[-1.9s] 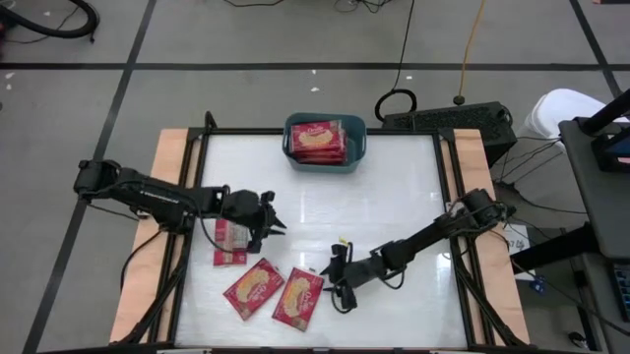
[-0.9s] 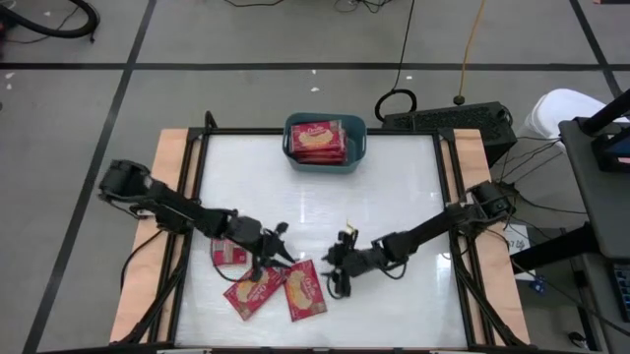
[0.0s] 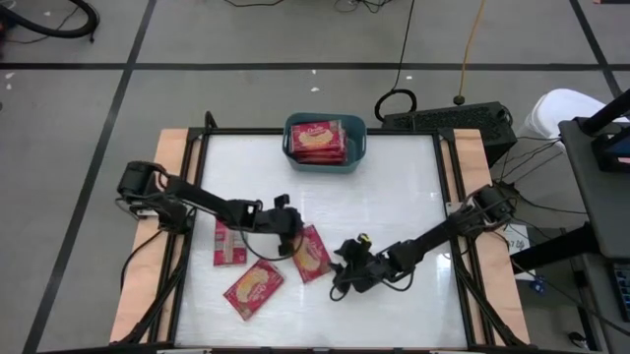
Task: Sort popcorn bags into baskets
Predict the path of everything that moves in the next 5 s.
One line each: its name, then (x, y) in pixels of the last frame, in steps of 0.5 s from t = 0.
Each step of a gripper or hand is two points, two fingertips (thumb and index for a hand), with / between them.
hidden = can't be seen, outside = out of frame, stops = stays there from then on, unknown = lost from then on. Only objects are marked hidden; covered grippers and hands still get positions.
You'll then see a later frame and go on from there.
red popcorn bag: (310, 254) (310, 254) (304, 255) (309, 228) (313, 179) (317, 131) (314, 127) (316, 126) (317, 134) stops
hand on the right: outside outside outside outside outside outside (377, 343)/(399, 332) (372, 321)/(397, 313) (371, 320)/(396, 325) outside outside
robot's left gripper: (304, 224)/(305, 229) (296, 237)/(295, 243) (302, 225)/(301, 231) (293, 198)/(294, 208) (283, 197)/(284, 205) (279, 208)/(280, 216) (280, 214)/(281, 222) (280, 216)/(281, 223) (270, 229)/(271, 236) (264, 244)/(262, 262) (273, 261)/(265, 276)
robot's right gripper: (328, 263)/(334, 252) (320, 268)/(329, 258) (321, 254)/(322, 253) (328, 225)/(328, 225) (344, 165)/(344, 165) (337, 126)/(337, 126) (331, 121)/(331, 121) (331, 120)/(331, 118) (327, 115)/(330, 103) (315, 177)/(315, 165) (317, 228)/(316, 216)

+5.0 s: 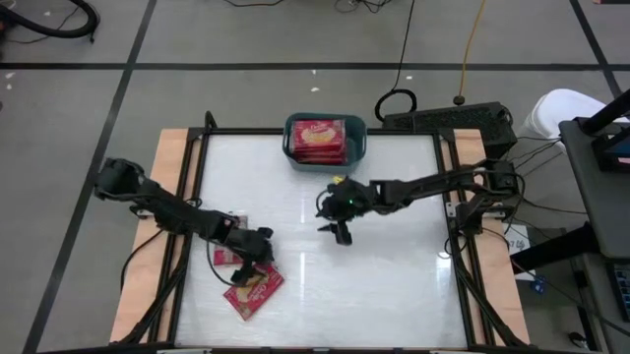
red popcorn bag: (254, 288) (270, 272) (286, 250) (300, 211) (299, 208) (302, 203) (311, 198) (319, 194) (319, 172) (315, 129) (317, 119)
robot's left gripper: (273, 261)/(265, 276) (275, 269)/(274, 270) (292, 230)/(292, 231) (296, 203)/(296, 203) (298, 194)/(298, 194) (297, 192)/(297, 192) (283, 172)/(285, 185) (311, 181)/(310, 197) (315, 172)/(315, 174) (297, 114)/(298, 115) (305, 118)/(306, 118)
robot's right gripper: (317, 228)/(316, 216) (323, 240)/(322, 228) (320, 234)/(323, 222) (315, 235)/(321, 221) (307, 230)/(311, 215) (304, 215)/(304, 214) (323, 203)/(324, 202) (333, 207)/(333, 206) (336, 191)/(337, 187) (356, 177)/(363, 168) (357, 185)/(363, 176)

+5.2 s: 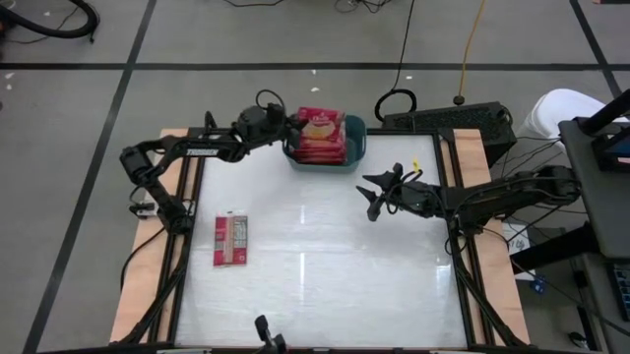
red popcorn bag: (230, 240) (230, 240) (230, 240) (230, 240) (230, 240) (230, 240) (230, 240) (230, 241) (243, 245) (264, 249) (270, 263)
robot's left gripper: (306, 120)/(307, 120) (297, 121)/(303, 124) (281, 116)/(294, 123) (261, 163)/(267, 173) (251, 194)/(255, 210) (249, 199)/(251, 218) (241, 199)/(242, 220) (239, 210)/(241, 227) (240, 225)/(240, 227) (270, 224)/(270, 224) (277, 255)/(277, 255)
robot's right gripper: (357, 186)/(362, 177) (356, 186)/(362, 177) (356, 186)/(362, 177) (354, 199)/(358, 189) (347, 231)/(349, 221) (347, 258)/(349, 247) (348, 262)/(349, 250) (348, 261)/(349, 249) (347, 261)/(349, 249) (339, 254)/(341, 242) (320, 253)/(320, 233)

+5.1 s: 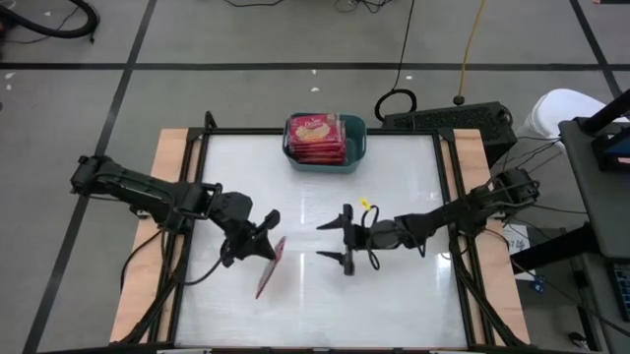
red popcorn bag: (271, 266) (282, 265) (295, 252) (304, 232) (307, 216) (306, 210) (305, 210) (308, 180) (315, 136) (322, 109) (322, 116)
hand on the right: outside outside outside outside outside outside outside outside outside (383, 340)/(403, 330) (371, 325)/(389, 308)
robot's left gripper: (276, 258)/(276, 258) (282, 264)/(282, 264) (294, 249)/(294, 249) (303, 226)/(303, 226) (304, 218)/(304, 218) (305, 203)/(305, 203) (305, 196)/(305, 196) (294, 160)/(295, 162) (270, 145)/(278, 157) (285, 178)/(287, 187) (287, 179)/(288, 186)
robot's right gripper: (317, 250)/(317, 228) (294, 259)/(290, 237) (310, 265)/(307, 247) (305, 264)/(302, 248) (303, 240)/(300, 228) (303, 231)/(298, 217) (304, 224)/(299, 211) (302, 204)/(302, 203) (329, 135)/(329, 135) (333, 112)/(333, 112) (339, 126)/(338, 126)

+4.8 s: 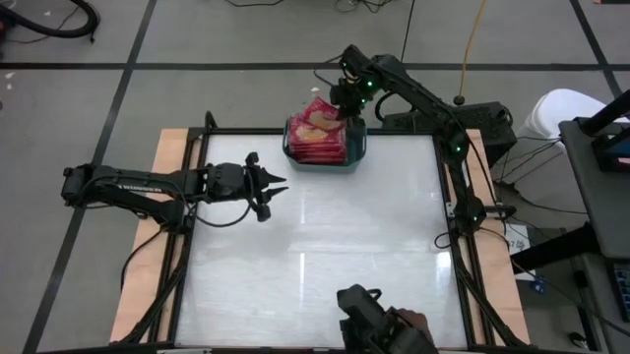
red popcorn bag: (323, 115) (320, 117) (315, 126) stops
hand on the right: (376, 327)/(395, 311) (365, 322)/(379, 304) (351, 317)/(360, 300) (349, 317)/(357, 298) outside outside outside outside outside outside outside
robot's left gripper: (286, 180)/(288, 187) (287, 179)/(289, 186) (286, 179)/(288, 186) (286, 179)/(288, 186) (279, 169)/(281, 176) (264, 191)/(264, 192) (261, 205)/(261, 206) (255, 209)/(255, 209) (253, 203)/(253, 204) stops
robot's right gripper: (337, 120)/(337, 120) (334, 121)/(333, 117) (326, 125)/(325, 115) (323, 126)/(321, 113) (322, 123)/(325, 110) (327, 166)/(328, 160) (351, 195)/(351, 195) (372, 207)/(372, 207) (383, 209)/(383, 209) (393, 211)/(393, 211) (394, 209)/(394, 209)

